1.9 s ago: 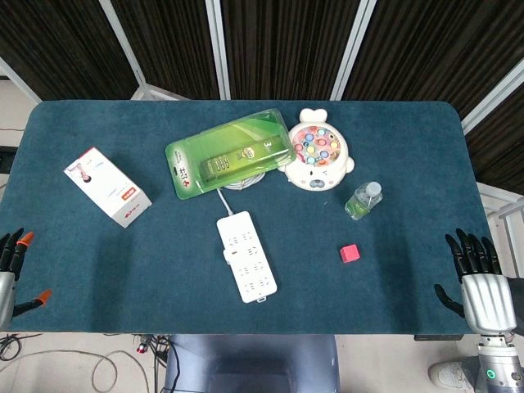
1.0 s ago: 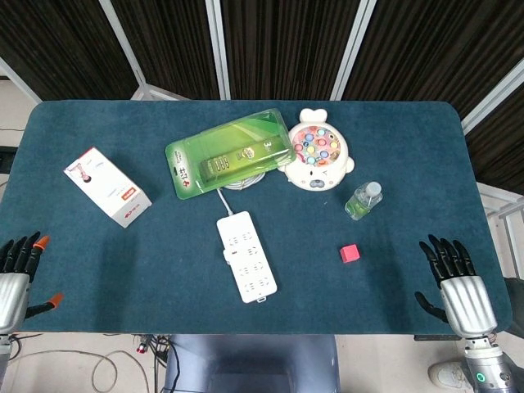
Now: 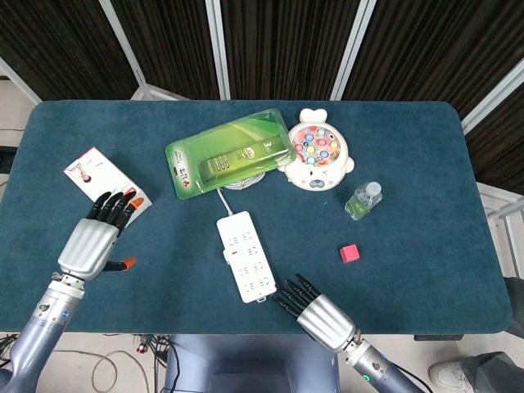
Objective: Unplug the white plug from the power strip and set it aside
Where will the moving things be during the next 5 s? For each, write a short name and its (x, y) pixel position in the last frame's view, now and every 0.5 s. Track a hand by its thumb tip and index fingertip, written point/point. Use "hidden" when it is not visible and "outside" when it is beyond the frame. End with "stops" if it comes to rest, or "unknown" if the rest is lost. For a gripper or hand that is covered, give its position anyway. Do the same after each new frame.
left robot hand: (135, 260)/(142, 199) (165, 254)/(180, 196) (174, 253)/(193, 197) (182, 256)/(206, 204) (193, 257)/(219, 213) (212, 264)/(238, 228) (221, 268)/(246, 238) (224, 269)/(247, 241) (227, 268)/(248, 242) stops
right robot hand: (299, 324)/(273, 297) (277, 315)/(252, 293) (265, 314)/(240, 295) stops

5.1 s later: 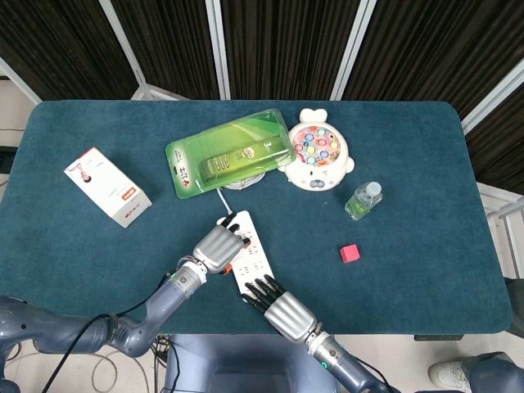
white plug: (233, 255) (237, 253) (239, 253) (240, 254) (236, 255) (233, 258) (235, 256) (239, 243) (217, 225) (180, 232) (154, 234)
left robot hand: (231, 267)/(249, 242) (234, 264)/(253, 239) (236, 264)/(254, 239) (237, 265)/(254, 240) (235, 267)/(251, 241) (232, 269)/(248, 244) (234, 267)/(249, 243) (238, 254)/(250, 229) (214, 236)/(225, 212) (181, 243)/(190, 214) (161, 251)/(170, 207)
right robot hand: (267, 314)/(242, 295) (268, 314)/(243, 294) (268, 314)/(244, 294) (269, 314)/(244, 295) (268, 315)/(243, 296) (267, 316)/(243, 297) (267, 317)/(242, 299) (268, 317)/(243, 298) (270, 307)/(247, 286) (283, 284)/(262, 251) (315, 274)/(294, 235)

